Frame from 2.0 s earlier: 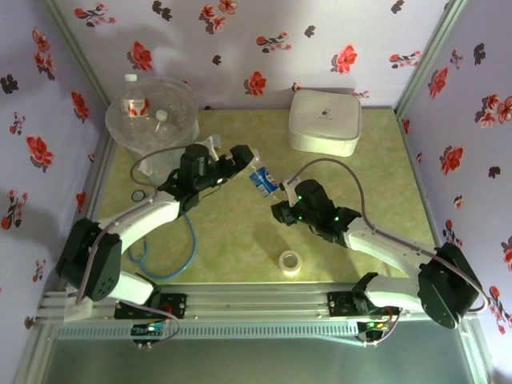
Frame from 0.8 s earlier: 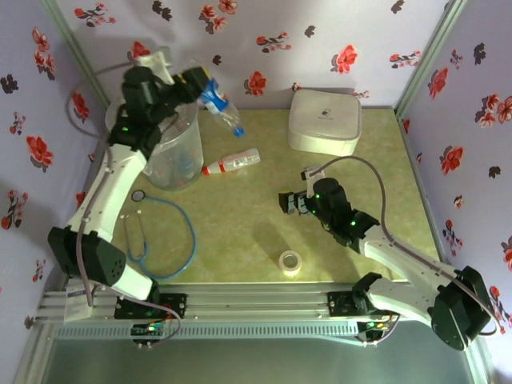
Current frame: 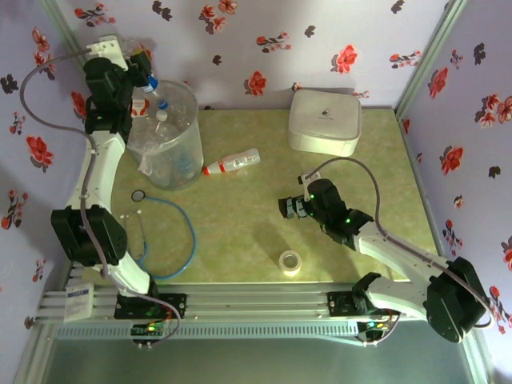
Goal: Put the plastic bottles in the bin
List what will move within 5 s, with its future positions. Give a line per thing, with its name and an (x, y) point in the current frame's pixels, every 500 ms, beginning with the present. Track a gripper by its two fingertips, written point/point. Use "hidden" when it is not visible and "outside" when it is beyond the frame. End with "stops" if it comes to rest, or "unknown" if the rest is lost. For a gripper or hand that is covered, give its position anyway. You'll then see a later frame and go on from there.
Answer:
blue-label plastic bottle: (146, 77) (158, 100) (166, 111) (166, 113) (166, 115) (166, 117) stops
white-capped clear bottle: (165, 140) (165, 146) (160, 147) (159, 147) (159, 148) (158, 148) (159, 149) stops
robot's left gripper: (122, 55)/(139, 52) (144, 76)/(160, 76) (154, 86)/(168, 87) (159, 97)/(172, 97) (148, 91)/(174, 91) (151, 77)/(163, 76) (161, 79)/(162, 79) (140, 68)/(161, 67) (109, 59)/(133, 53) (127, 82)/(136, 80) (121, 90)/(131, 89)

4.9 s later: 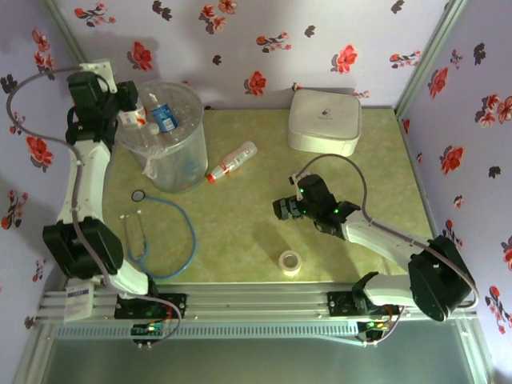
blue-label plastic bottle: (165, 120) (164, 120) (168, 121) (175, 121) (197, 124) (213, 126) (211, 124) stops
red-capped plastic bottle: (234, 161) (234, 161) (234, 161) (234, 161) (257, 159) (281, 159) (293, 165) (314, 176) (321, 177) (329, 177) (328, 172)
clear plastic bin: (163, 137) (163, 137) (167, 137) (173, 137) (196, 140) (213, 142) (212, 142) (208, 142) stops
white-capped bottle with orange and white label: (134, 118) (140, 126) (149, 129) (158, 132) (183, 135) (197, 137) (189, 135) (182, 131) (180, 132) stops
white-capped clear bottle: (162, 150) (163, 150) (167, 151) (172, 152) (194, 153) (209, 154) (207, 154) (202, 152) stops
robot's left gripper: (121, 86)/(130, 85) (130, 97)/(140, 97) (140, 101)/(149, 101) (153, 105)/(162, 105) (198, 107)/(207, 109) (197, 113)/(211, 115) (181, 112)/(195, 112) (172, 110)/(192, 109) (171, 117)/(202, 118) (160, 115)/(193, 117) (162, 120)/(191, 119)
robot's right gripper: (279, 203)/(305, 195) (278, 202)/(303, 194) (275, 200)/(301, 192) (278, 189)/(305, 187) (289, 181)/(316, 184) (282, 170)/(308, 173) (288, 158)/(311, 152) (291, 155)/(316, 156) (316, 168)/(343, 172) (324, 193)/(340, 195) (326, 185)/(338, 187)

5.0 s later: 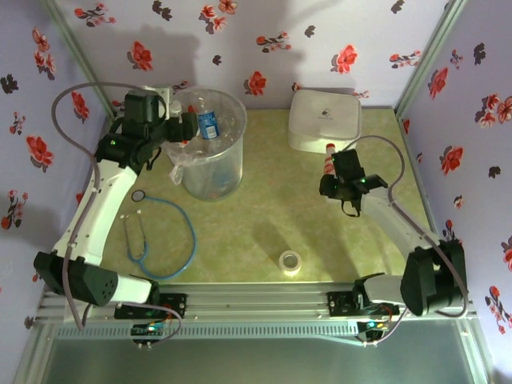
blue-label plastic bottle: (208, 126) (208, 126) hidden (208, 126) (208, 126) (209, 126) (210, 126) (216, 137) stops
red-capped plastic bottle: (332, 174) (275, 152) (258, 151) (236, 128) (202, 101) (199, 107) (205, 122) (206, 133) (210, 134) (212, 132) (215, 132)
clear plastic bin: (205, 144) (205, 144) (205, 144) (205, 144) (205, 144) (205, 144) (206, 145) (209, 153) stops
white-capped bottle with orange and white label: (178, 134) (178, 134) hidden (178, 134) (178, 134) (180, 136) (182, 138) (182, 145) (185, 148) stops
robot's left gripper: (161, 120)/(191, 119) (215, 121)/(241, 122) (242, 122)/(258, 121) (237, 105)/(245, 105) (176, 58)/(187, 58) (197, 88)/(207, 90) (205, 93)/(214, 95) (209, 103)/(218, 106) (215, 106)/(223, 109) (215, 102)/(223, 104) (202, 111)/(229, 117)
robot's right gripper: (327, 186)/(339, 188) (279, 172)/(288, 169) (259, 172)/(267, 167) (255, 172)/(275, 160) (269, 178)/(292, 168) (277, 176)/(302, 167) (280, 178)/(305, 170) (279, 178)/(304, 171) (281, 178)/(307, 171) (289, 175)/(316, 172) (290, 176)/(316, 173)

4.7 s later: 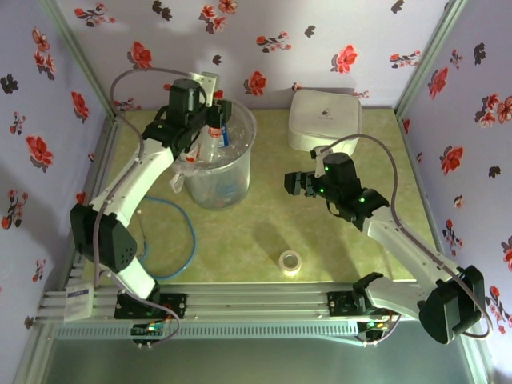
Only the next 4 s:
red-capped plastic bottle: (213, 131) (216, 132) (220, 133) stops
robot's left gripper: (212, 102)/(227, 105) (193, 99)/(224, 106) (131, 119)/(165, 116) (102, 182)/(129, 164) (129, 185)/(155, 173) (136, 172)/(164, 166) (135, 176)/(163, 172) (139, 180)/(167, 176) (139, 178)/(167, 175)
robot's right gripper: (290, 176)/(316, 173) (291, 174)/(318, 171) (299, 164)/(327, 163) (339, 162)/(369, 168) (348, 184)/(376, 190) (350, 178)/(378, 185) (350, 173)/(377, 180) stops

